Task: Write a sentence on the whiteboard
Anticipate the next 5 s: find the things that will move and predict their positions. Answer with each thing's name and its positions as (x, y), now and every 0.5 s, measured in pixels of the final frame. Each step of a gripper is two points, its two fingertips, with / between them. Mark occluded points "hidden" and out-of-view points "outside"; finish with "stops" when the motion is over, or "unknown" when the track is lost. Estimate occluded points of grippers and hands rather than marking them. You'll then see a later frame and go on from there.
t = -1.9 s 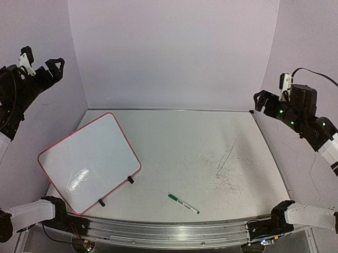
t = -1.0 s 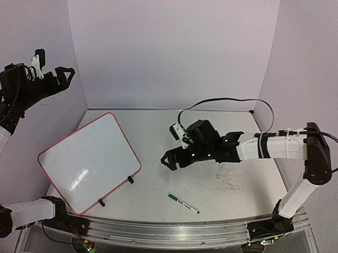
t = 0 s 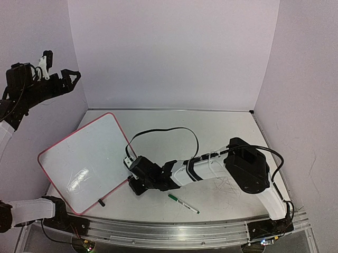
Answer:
pink-framed whiteboard: (91, 162) (91, 162) (100, 161) (132, 149) (174, 138) (193, 139) (196, 140) (196, 140) (198, 138) (204, 136) (202, 136)
left gripper: (79, 72)/(81, 75) (79, 72)/(81, 75) (82, 74)/(84, 77) (85, 75)/(87, 78) (90, 80)/(92, 82) (119, 111)/(119, 110) (144, 138)/(144, 135) (158, 143)/(158, 140) (170, 141)/(169, 137) (180, 137)/(179, 134) (177, 143)/(176, 140)
right gripper: (128, 181)/(132, 177) (126, 181)/(130, 178) (135, 184)/(139, 181) (161, 177)/(165, 175) (194, 172)/(198, 171) (210, 174)/(214, 172) (213, 174)/(217, 171) (213, 164)/(216, 160) (212, 164)/(214, 160) (207, 168)/(209, 164) (197, 171)/(199, 167)

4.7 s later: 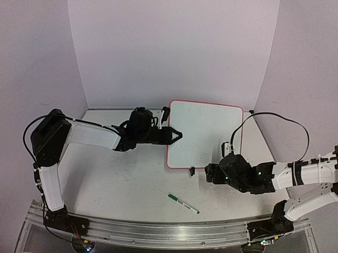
pink-framed whiteboard: (205, 135) (201, 137) (198, 138) (198, 138) (198, 138) stops
left gripper: (182, 137)/(182, 134) (173, 147)/(173, 144) (164, 154)/(164, 151) (159, 152)/(159, 150) (161, 154)/(160, 152) (164, 155)/(164, 153) (165, 154)/(165, 151) (167, 150)/(167, 147) (158, 146)/(158, 143) (152, 143)/(152, 140) (153, 144)/(153, 140)
right gripper: (205, 169)/(208, 166) (192, 173)/(193, 168) (181, 175)/(182, 169) (178, 173)/(180, 168) (177, 173)/(180, 169) (182, 172)/(186, 170) (185, 175)/(189, 173) (190, 179)/(194, 176) (182, 171)/(187, 169) (180, 171)/(184, 170) (183, 173)/(188, 171)

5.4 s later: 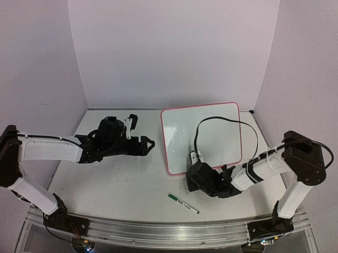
white marker pen: (184, 204) (184, 205) (182, 206) (183, 197) (184, 179) (183, 169) (182, 169) (184, 156) (190, 131) (194, 121) (195, 121)
green marker cap: (173, 197) (173, 197) (171, 199) (173, 189) (175, 170) (175, 160) (174, 160) (176, 148) (178, 124) (179, 114) (179, 115)
left gripper: (155, 145)/(154, 142) (155, 142)/(154, 139) (155, 141)/(155, 138) (158, 145)/(158, 141) (167, 154)/(167, 150) (172, 157)/(173, 153) (176, 163)/(177, 159) (178, 149)/(179, 146) (180, 125)/(180, 121) (181, 116)/(181, 112) (183, 117)/(182, 113)
right gripper: (187, 176)/(192, 173) (174, 204)/(177, 199) (175, 205)/(178, 202) (177, 197)/(179, 194) (179, 178)/(182, 175) (179, 169)/(182, 166) (178, 169)/(181, 166) (182, 162)/(187, 161) (197, 138)/(200, 136) (195, 128)/(196, 123) (192, 123)/(193, 118)

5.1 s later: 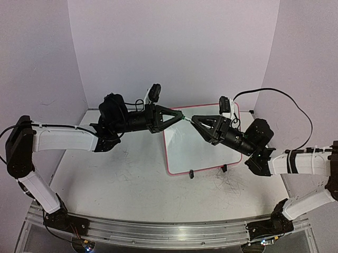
white marker pen: (195, 122) (195, 122) (195, 123) (200, 124) (214, 129) (222, 133) (224, 134) (231, 133) (233, 136) (232, 138) (214, 133)
green marker cap: (180, 116) (180, 117) (180, 117) (166, 113) (140, 119) (137, 154) (134, 169) stops
left gripper: (183, 117)/(182, 113) (183, 118)/(182, 114) (183, 118)/(182, 114) (169, 114)/(168, 111) (142, 120)/(142, 117) (140, 155)/(139, 152) (136, 172)/(137, 168) (134, 174)/(139, 171) (125, 172)/(135, 166) (130, 145)/(133, 141) (150, 119)/(149, 116)
right gripper: (191, 122)/(193, 118) (191, 122)/(192, 118) (191, 122)/(192, 119) (196, 124)/(198, 121) (212, 129)/(213, 127) (219, 133)/(220, 131) (221, 134)/(222, 132) (228, 133)/(229, 131) (230, 136)/(231, 134) (228, 137)/(229, 135) (209, 132)/(210, 130)

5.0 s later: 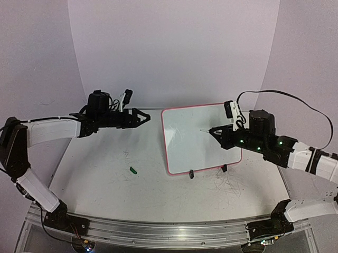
white marker pen: (214, 133) (200, 130) (191, 126) (189, 127) (186, 134) (183, 136) (181, 137) stops
left gripper: (150, 119)/(149, 116) (160, 120)/(160, 117) (164, 122)/(164, 119) (165, 122)/(165, 119) (166, 121)/(166, 119) (167, 122)/(167, 120) stops
right gripper: (209, 132)/(210, 130) (195, 129)/(196, 127) (185, 125)/(186, 123) (183, 126)/(184, 124) (180, 133)/(181, 131) (177, 136)/(178, 134) (175, 137)/(176, 135) stops

